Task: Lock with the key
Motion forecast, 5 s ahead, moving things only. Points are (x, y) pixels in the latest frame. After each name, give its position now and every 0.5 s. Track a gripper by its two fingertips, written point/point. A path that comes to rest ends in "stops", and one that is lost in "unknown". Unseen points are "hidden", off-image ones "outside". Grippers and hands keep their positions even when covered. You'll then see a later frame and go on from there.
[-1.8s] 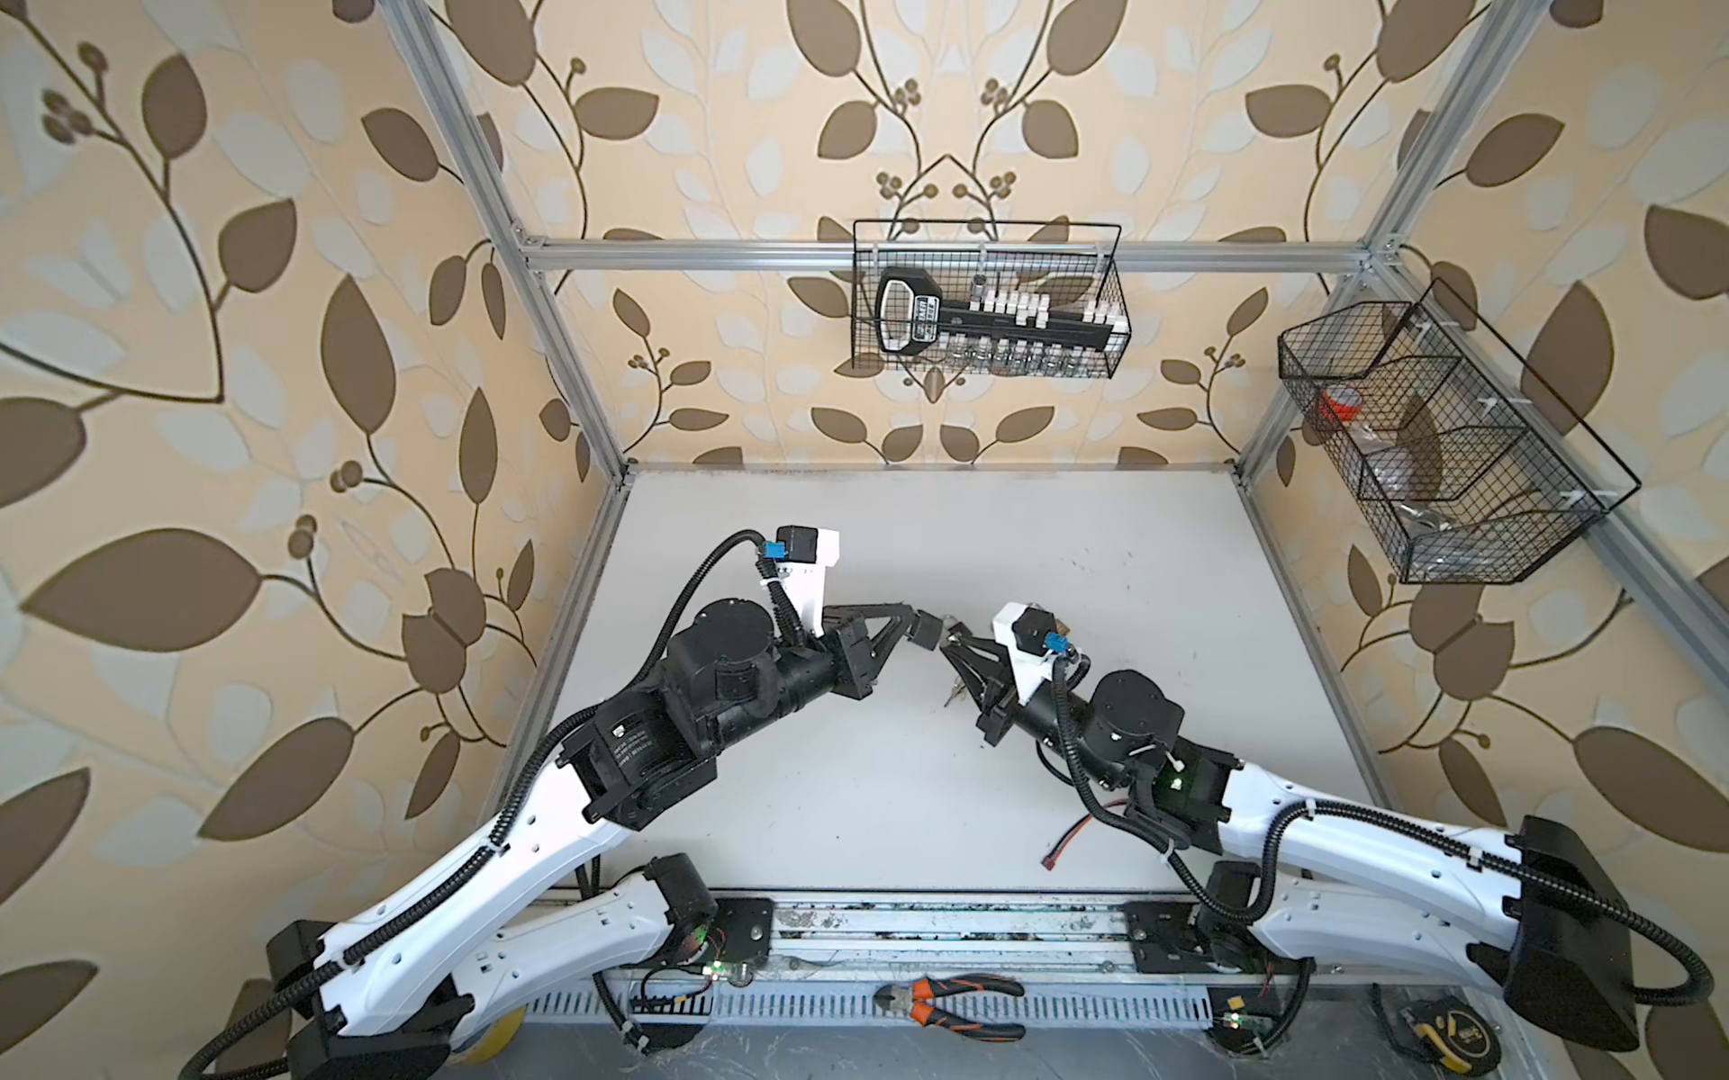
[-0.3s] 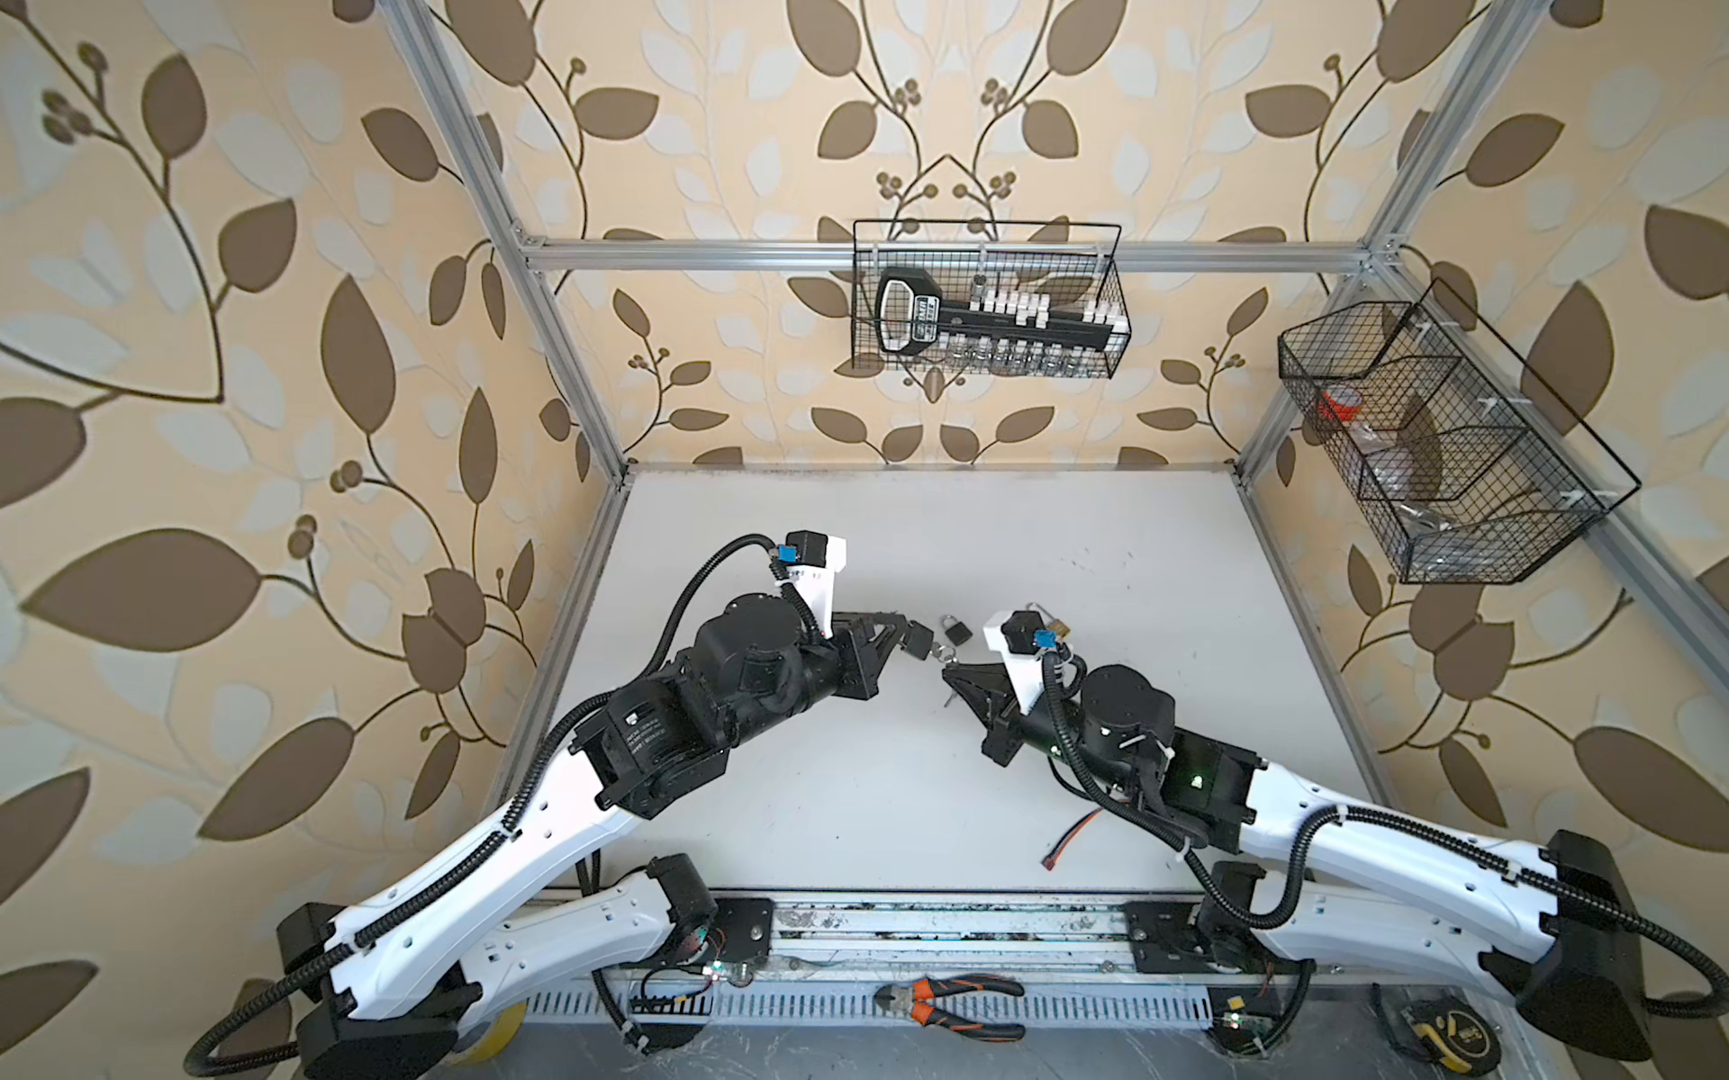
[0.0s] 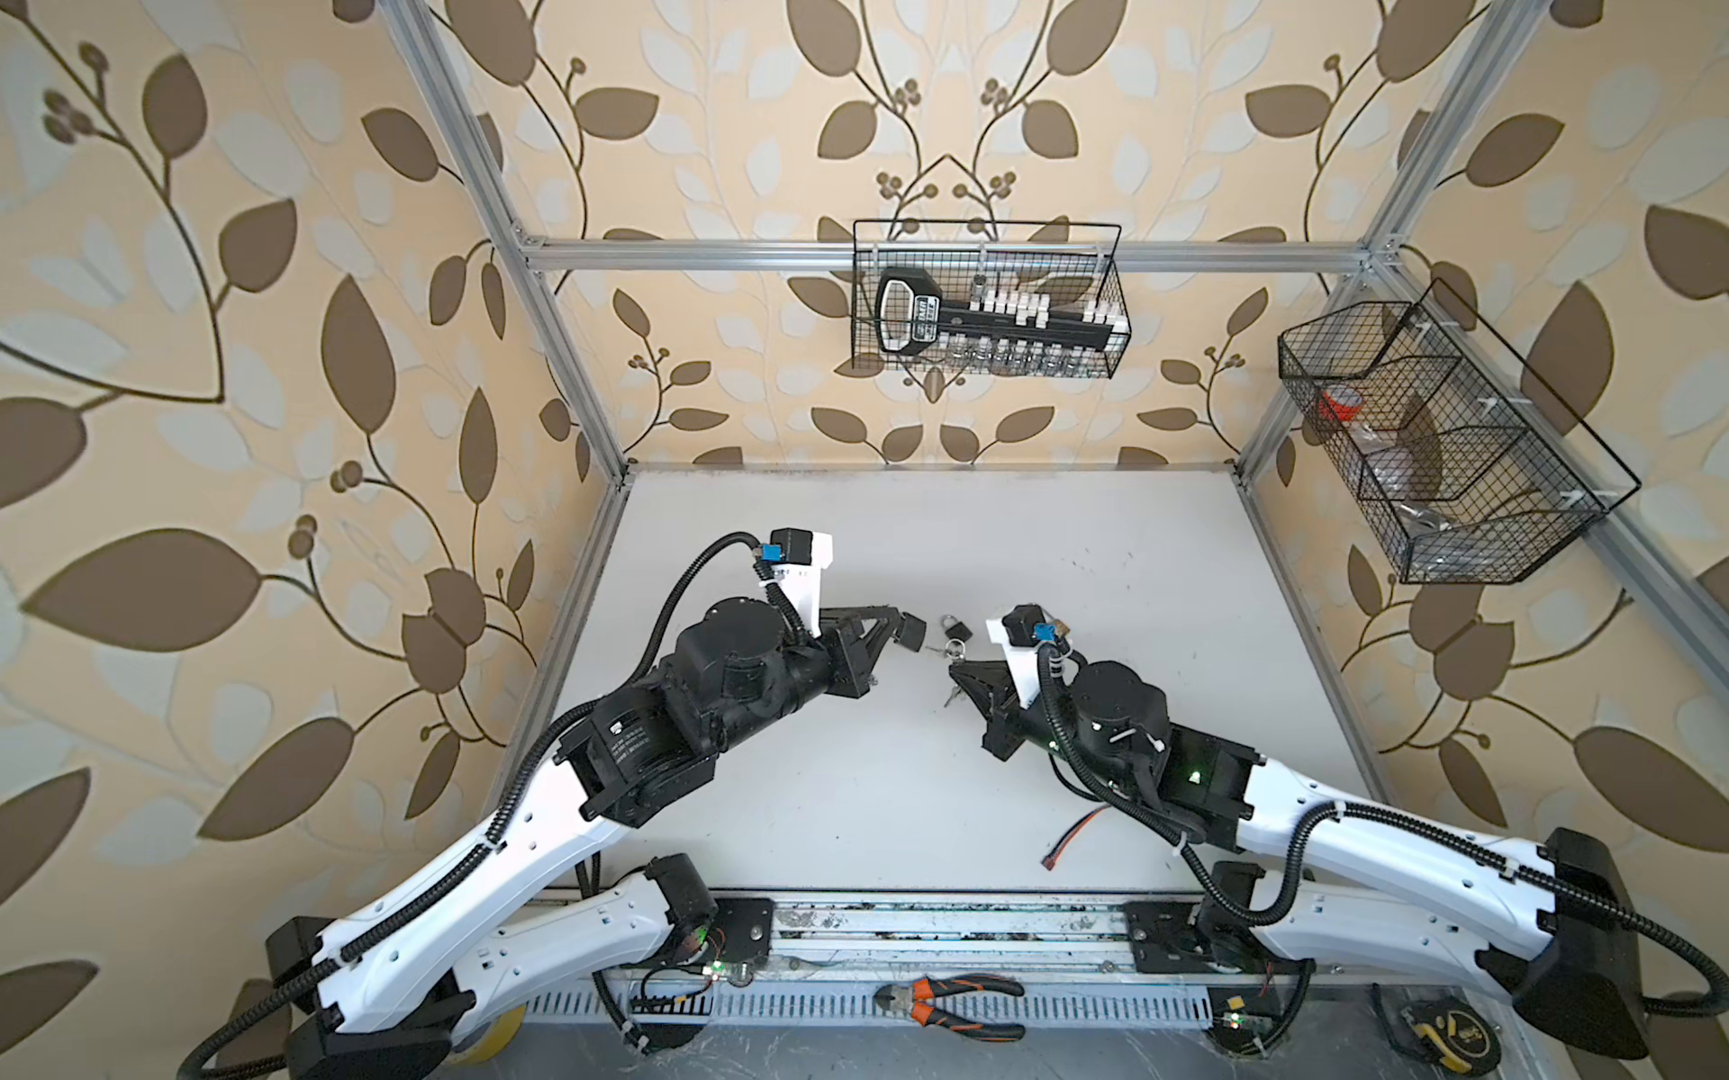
black padlock: (908, 629) (878, 618) (848, 645) (818, 650) (802, 654) (810, 656) (821, 656) (843, 654) (901, 660) (943, 675) (943, 675)
silver key: (951, 659) (967, 656) (946, 691) (920, 711) (906, 715) (906, 698) stops
robot's left gripper: (891, 614)/(895, 614) (865, 604)/(868, 604) (840, 629)/(843, 629) (796, 636)/(799, 635) (789, 638)/(793, 637) (805, 641)/(808, 640) (809, 641)/(812, 640) (822, 639)/(825, 638) (898, 647)/(901, 647) (931, 654)/(934, 654) (931, 654)/(934, 654)
robot's right gripper: (952, 669)/(954, 667) (964, 665)/(966, 664) (943, 704)/(945, 702) (912, 727)/(914, 726) (905, 723)/(907, 722) (912, 697)/(914, 696) (908, 692)/(913, 690) (933, 650)/(949, 642) (963, 678)/(992, 636) (939, 704)/(966, 653) (930, 692)/(952, 650)

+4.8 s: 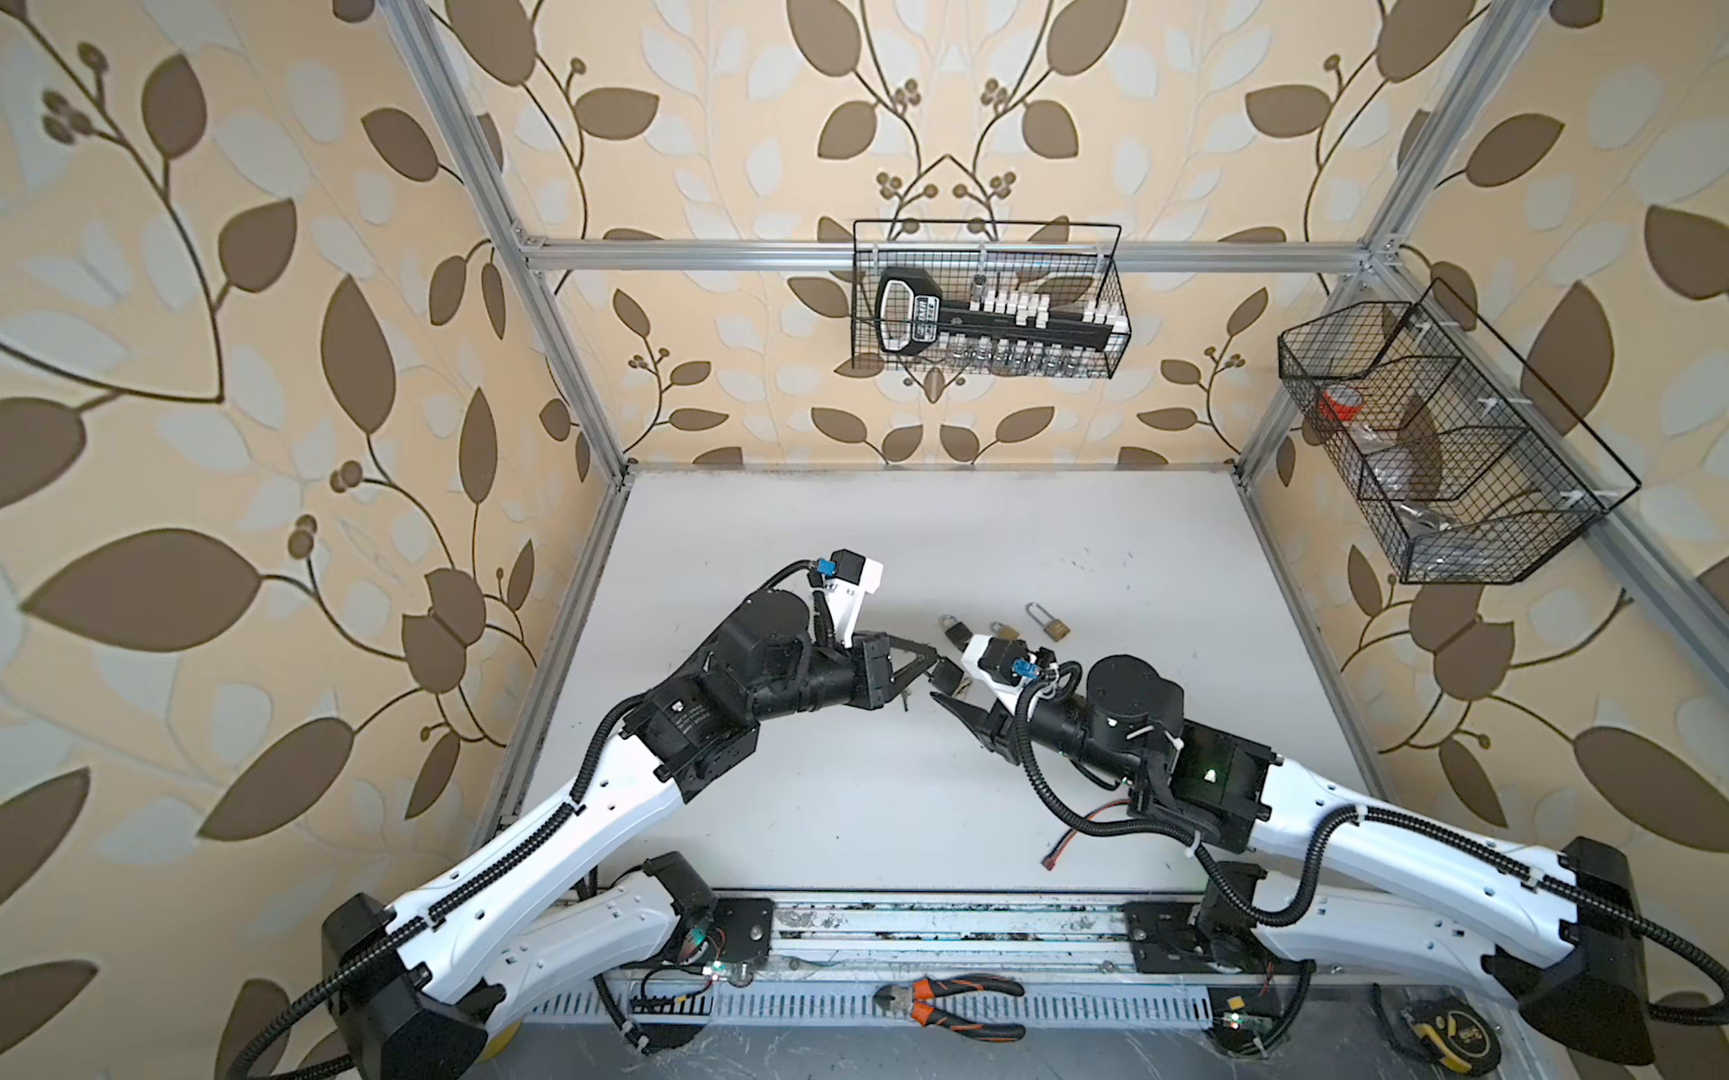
black padlock: (943, 675) (943, 675) (946, 671) (964, 653) (1019, 616) (969, 626) (924, 634) stops
robot's left gripper: (931, 654)/(934, 654) (933, 655)/(935, 656) (934, 657)/(936, 657) (899, 632)/(943, 638) (830, 634)/(899, 629) (772, 653)/(835, 626) (736, 670)/(784, 626) stops
robot's right gripper: (933, 694)/(958, 649) (929, 692)/(949, 655) (932, 688)/(945, 664) (956, 672)/(972, 650) (1007, 625)/(1026, 615) (959, 633)/(977, 627) (921, 641)/(937, 634) (906, 633)/(921, 623) stops

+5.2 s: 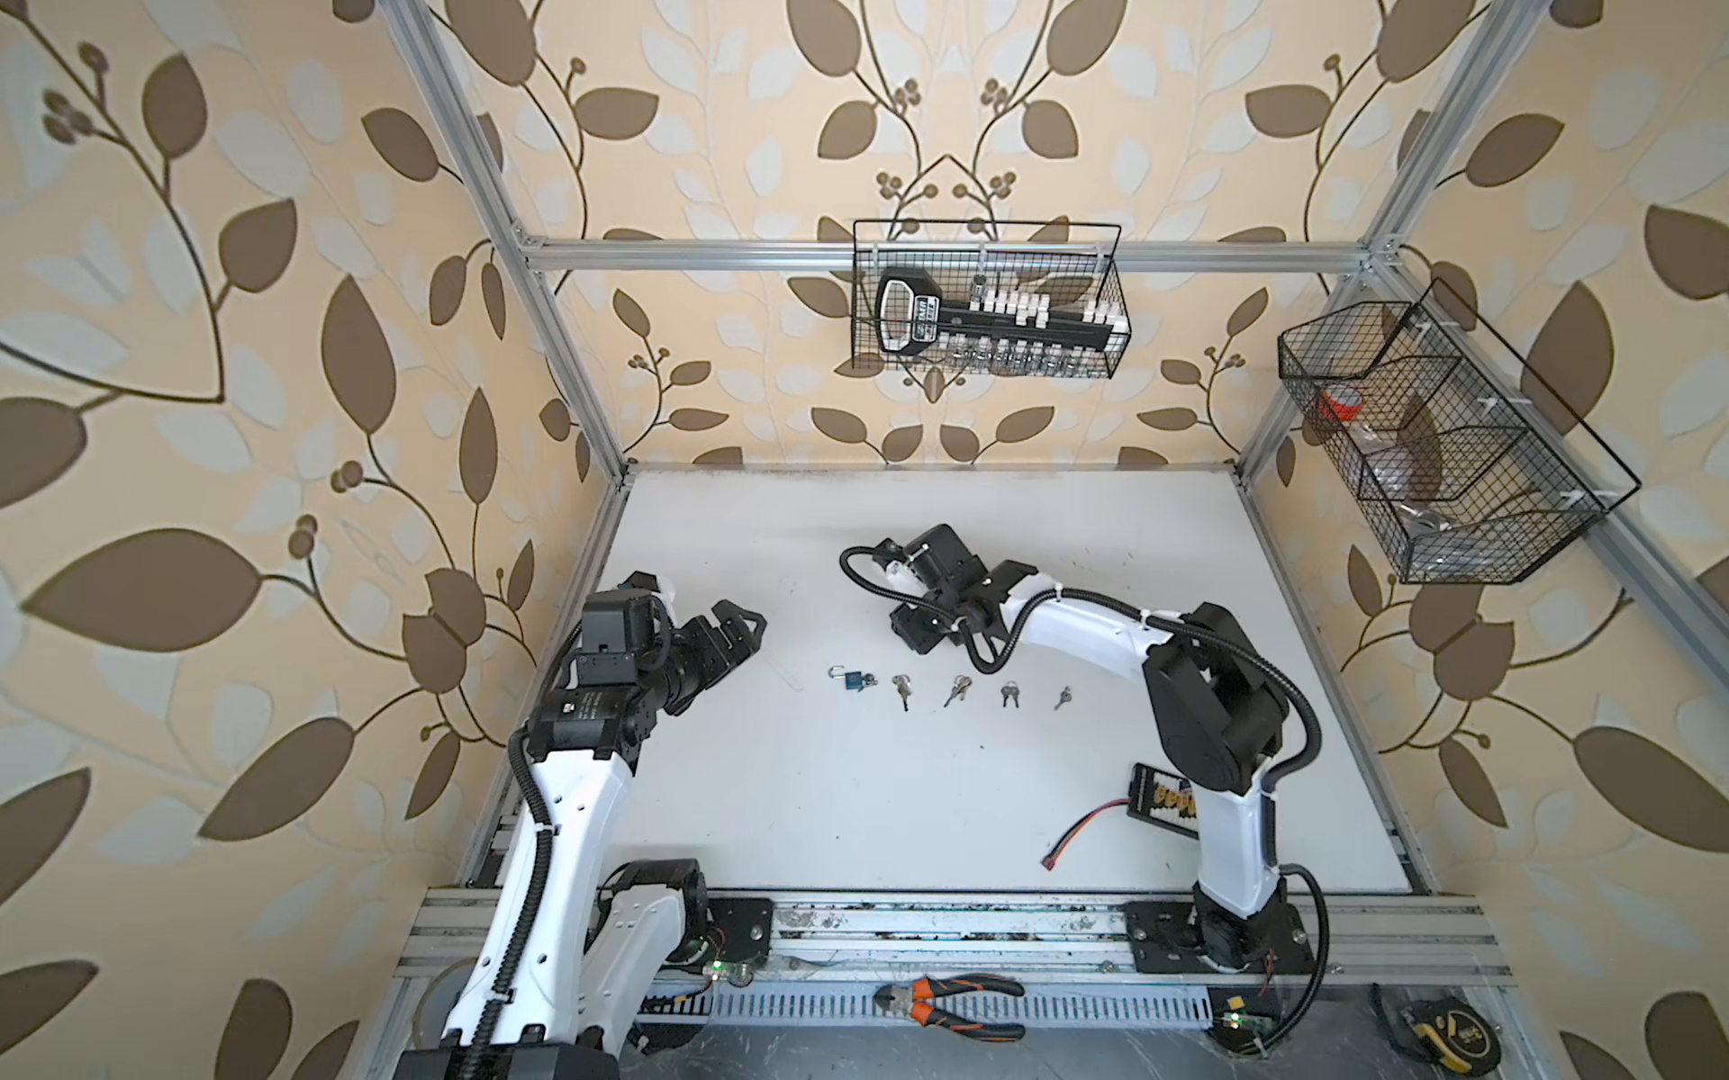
blue padlock: (851, 678) (851, 678) (851, 678) (851, 678) (851, 678) (851, 678) (888, 647) (925, 627) (940, 631) stops
small key on ring: (870, 680) (870, 680) hidden hidden hidden hidden hidden hidden hidden hidden (956, 653)
robot's left gripper: (711, 664)/(762, 621) (683, 665)/(718, 611) (678, 670)/(710, 614) (684, 667)/(722, 614) (701, 647)/(748, 606) (698, 644)/(747, 605) (712, 628)/(762, 596) (786, 584)/(825, 575) (894, 586)/(919, 598) (938, 612)/(954, 628) (936, 615)/(948, 628)
robot's right gripper: (895, 629)/(915, 611) (859, 679)/(869, 648) (851, 696)/(856, 664) (848, 698)/(852, 669) (849, 692)/(852, 673) (849, 687)/(852, 674) (869, 640)/(876, 627) (940, 631)/(947, 619) (947, 650)/(946, 637) (939, 661)/(935, 648) (946, 636)/(943, 623)

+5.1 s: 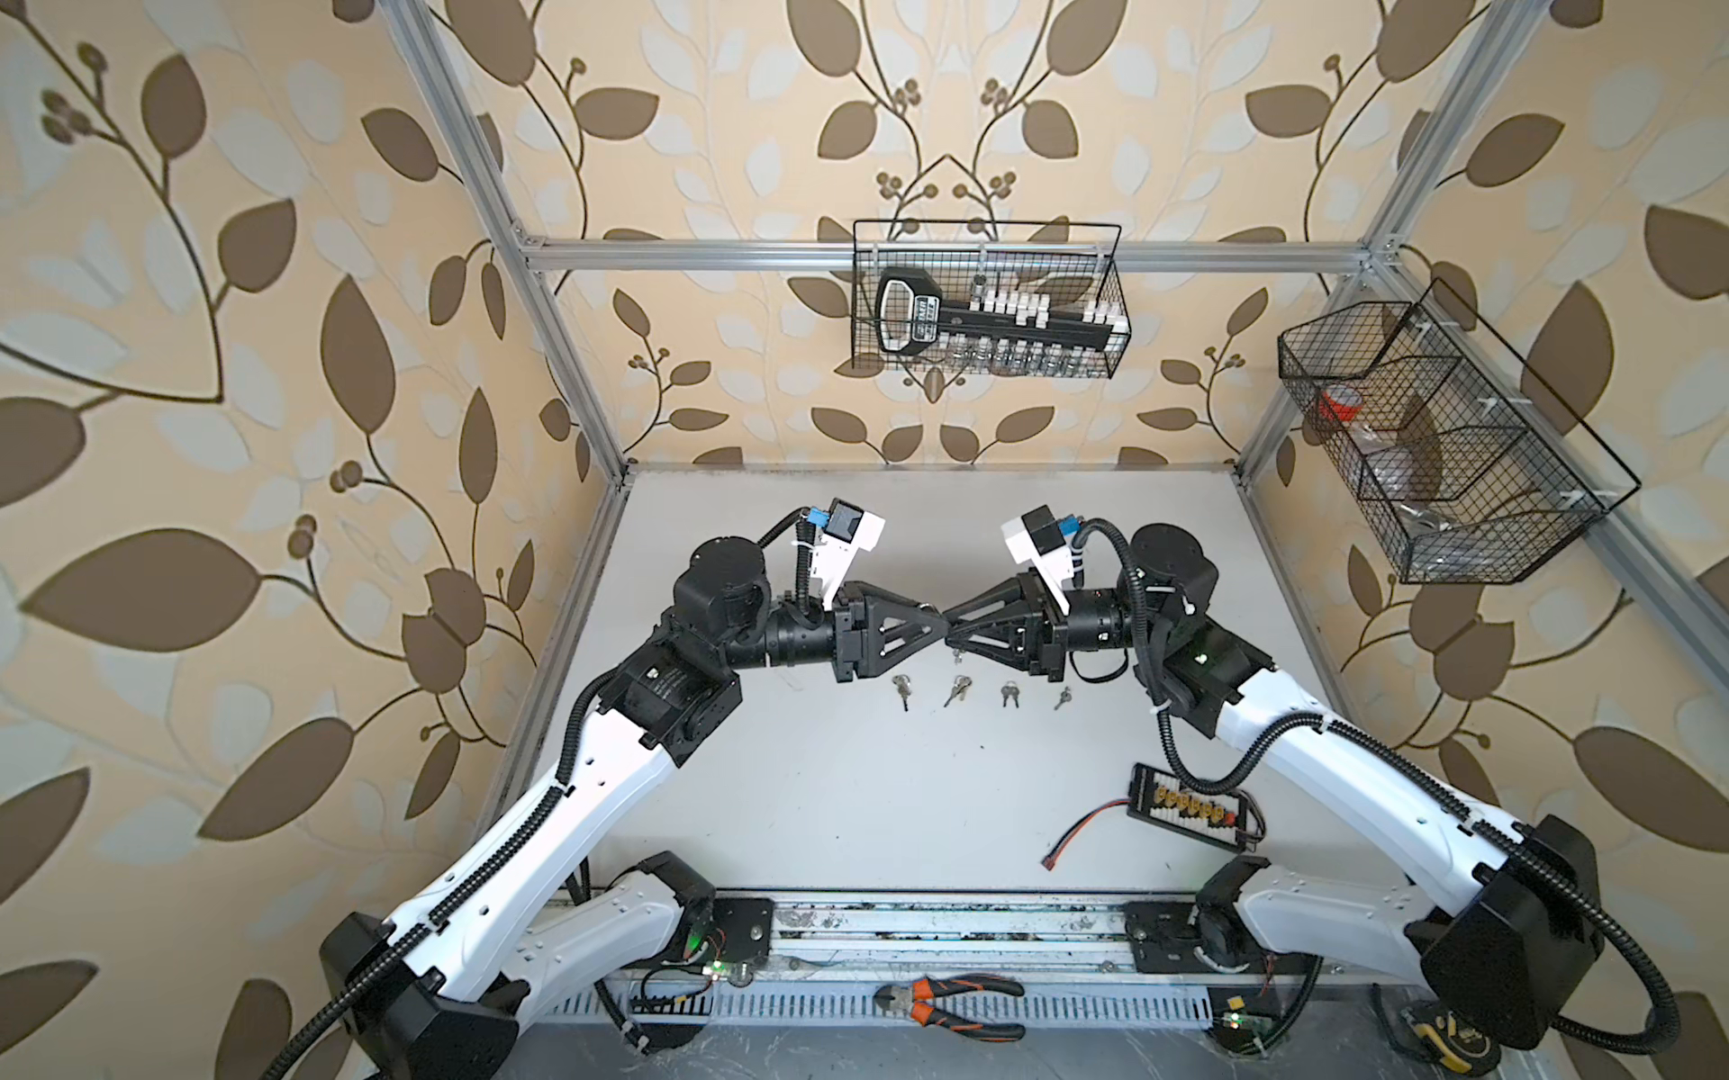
blue padlock: (946, 629) (943, 626) (940, 625) (936, 620) (930, 605) (934, 593) stops
small key on ring: (956, 653) (956, 656) (955, 650) (953, 642) (950, 627) stops
robot's left gripper: (934, 615)/(946, 627) (930, 607)/(940, 615) (935, 608)/(937, 609) (923, 596)/(924, 597) (916, 582)/(919, 583) (921, 569)/(922, 569) stops
robot's right gripper: (947, 635)/(944, 622) (947, 639)/(945, 626) (948, 638)/(945, 625) (944, 647)/(946, 604) (991, 604)/(1034, 557) (994, 592)/(1015, 560) (1011, 618)/(1005, 573) (960, 610)/(969, 560) (945, 596)/(953, 561) (940, 594)/(945, 572) (938, 591)/(938, 584)

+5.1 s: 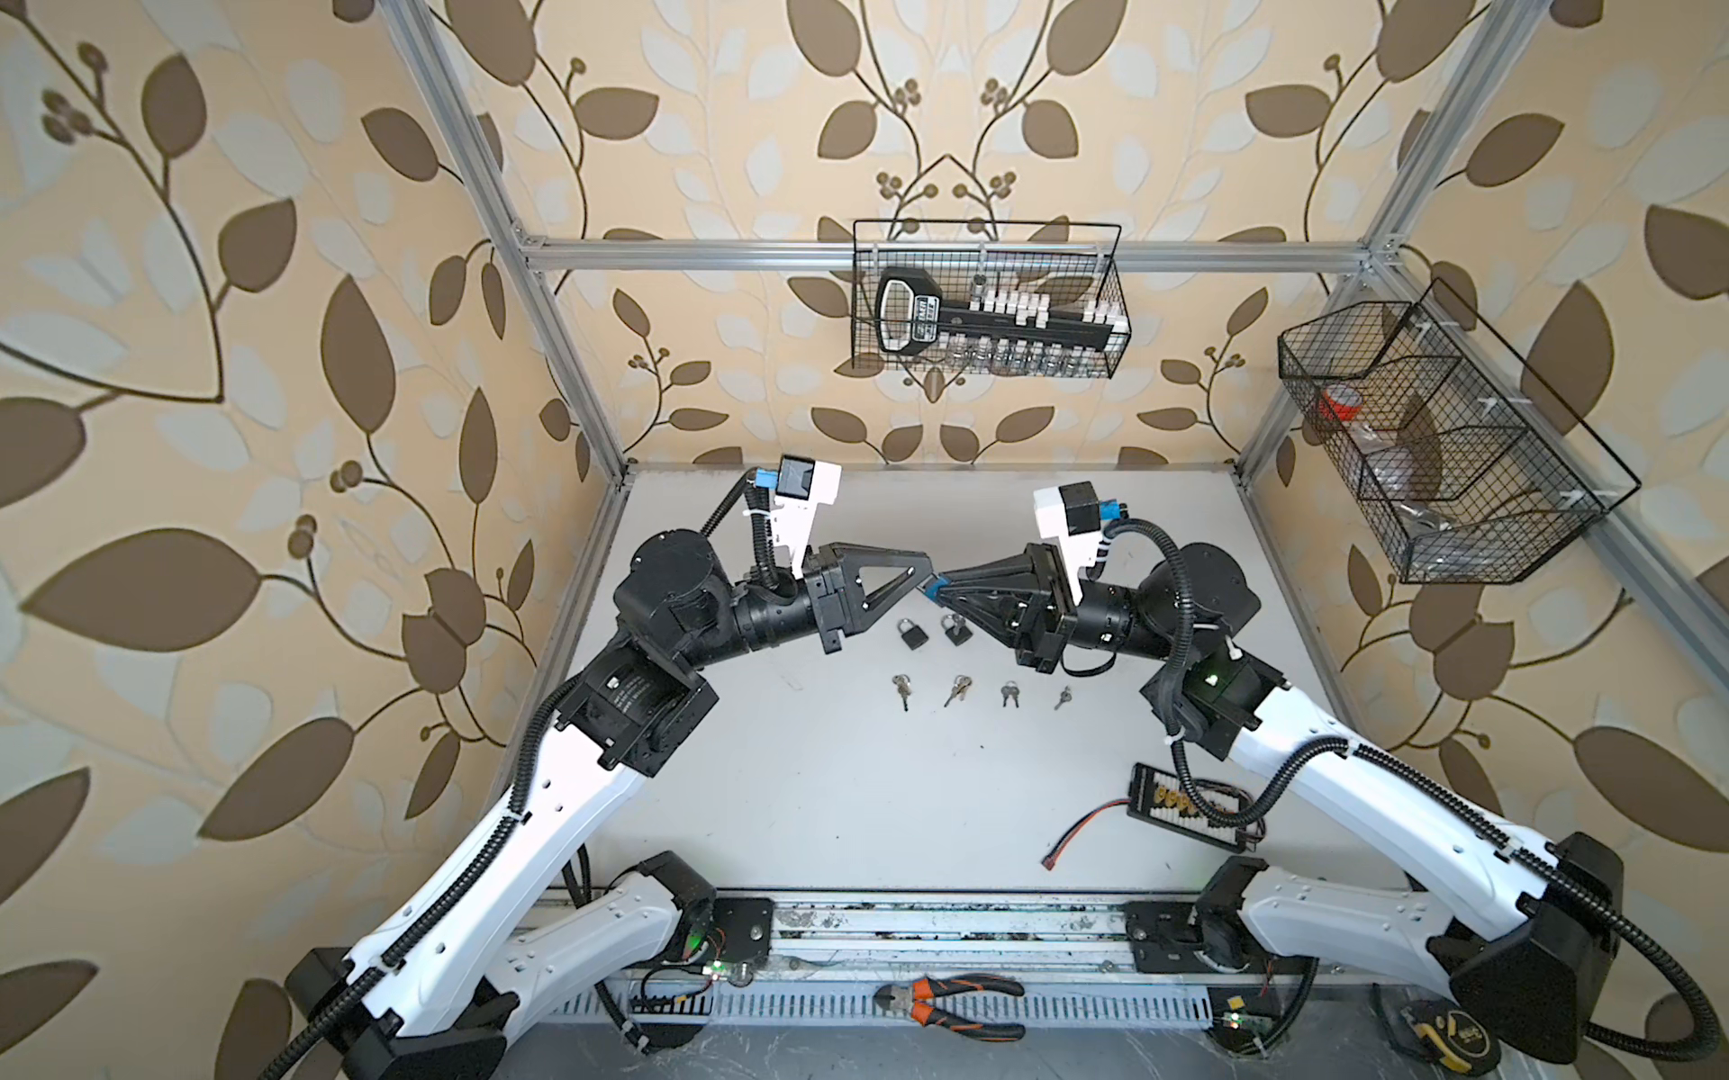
blue padlock: (935, 583) (940, 590) (940, 590) (946, 587) (955, 599) (933, 613) (897, 596) (875, 583) hidden hidden hidden
small key on ring: (951, 618) (955, 625) (956, 625) (966, 624) (977, 633) (943, 624) (895, 586) (875, 578) hidden hidden hidden
robot's left gripper: (926, 562)/(927, 563) (937, 567)/(938, 569) (936, 572)/(937, 574) (945, 569)/(945, 572) (957, 574)/(958, 577) (925, 607)/(927, 608) (884, 566)/(888, 567) (860, 557)/(864, 556) (836, 556)/(840, 555) stops
robot's right gripper: (939, 591)/(939, 584) (947, 601)/(945, 595) (944, 598)/(941, 592) (946, 591)/(943, 585) (955, 588)/(951, 581) (994, 616)/(1007, 561) (931, 661)/(958, 617) (891, 645)/(922, 613) (854, 617)/(882, 595) (842, 597)/(857, 585) (849, 592)/(851, 590)

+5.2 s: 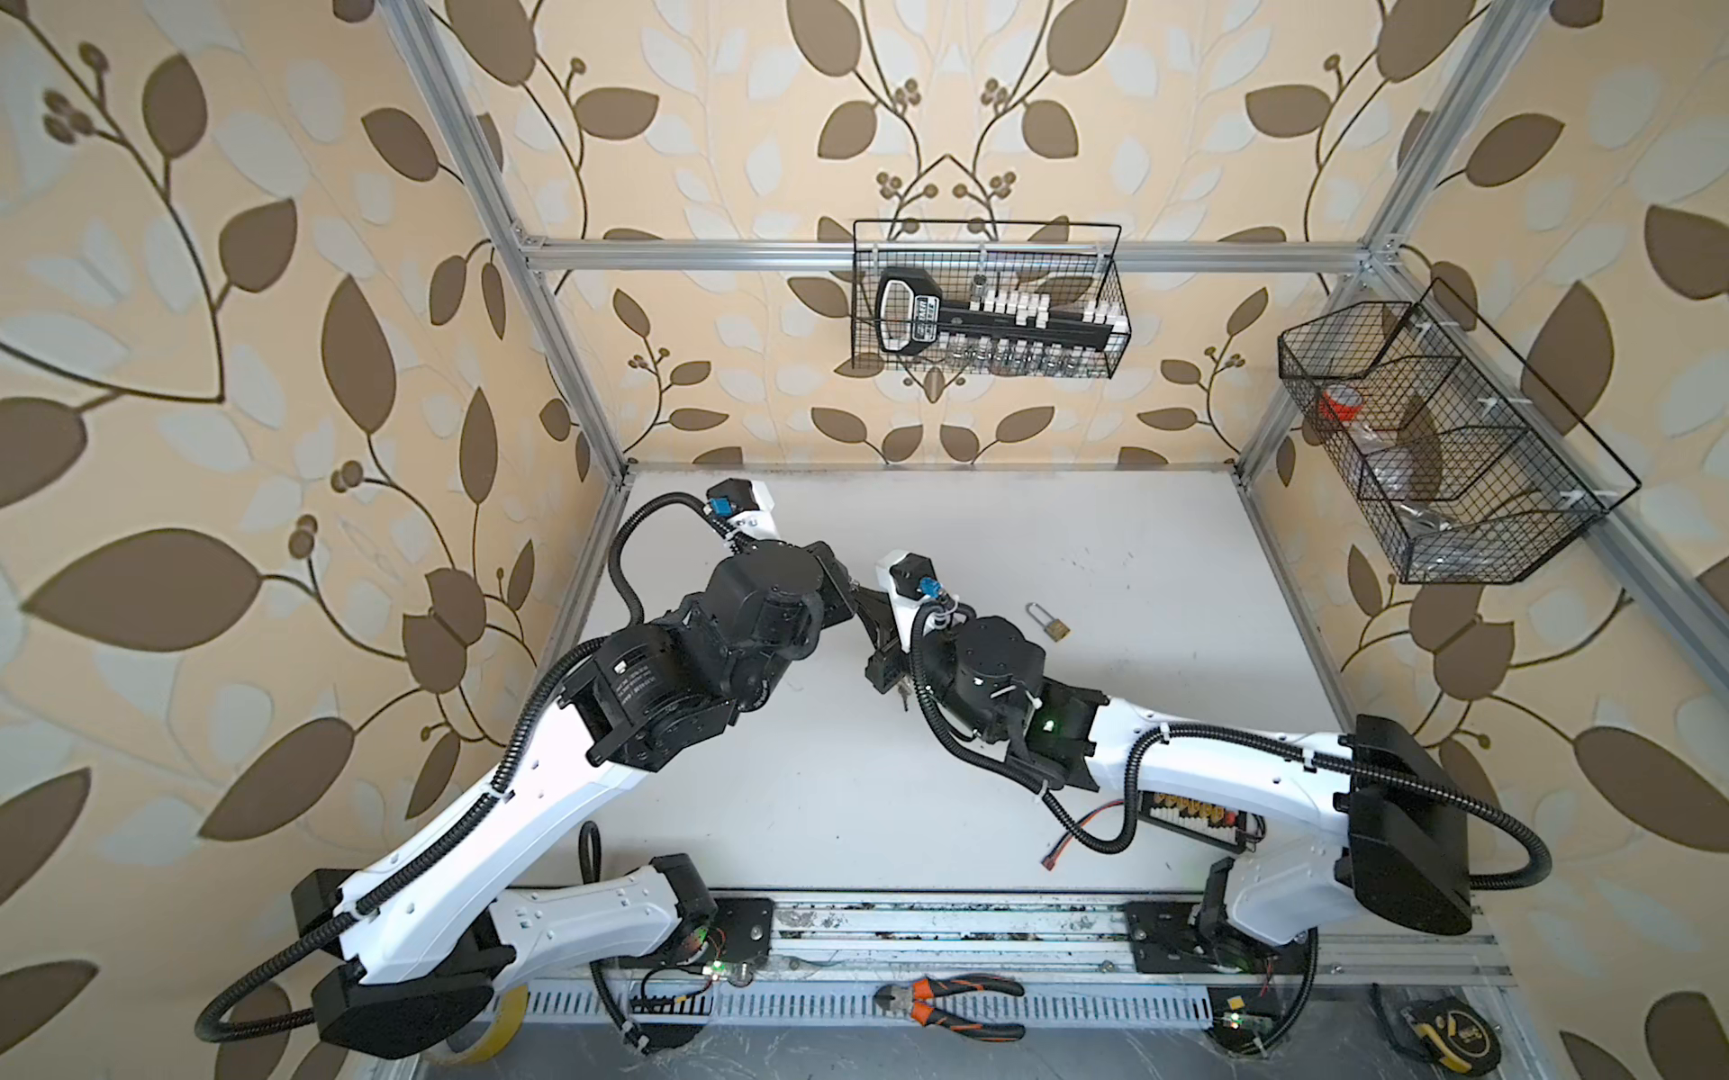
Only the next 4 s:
blue padlock: hidden hidden hidden (825, 593) hidden (740, 648) stops
small key on ring: hidden hidden hidden (908, 650) (914, 677) (888, 695) (861, 706) (851, 704) (848, 699)
robot's left gripper: (826, 555)/(829, 554) (828, 564)/(832, 562) (843, 578)/(846, 576) (800, 570)/(804, 569) (796, 571)/(800, 570) (757, 619)/(760, 617) (725, 637)/(728, 635) stops
robot's right gripper: (849, 592)/(852, 590) (862, 609)/(864, 608) (880, 629)/(882, 627) (920, 655)/(922, 654) (918, 681)/(921, 680) (901, 685)/(903, 684) (854, 714)/(855, 713) (861, 707)/(863, 706) (848, 695)/(868, 686)

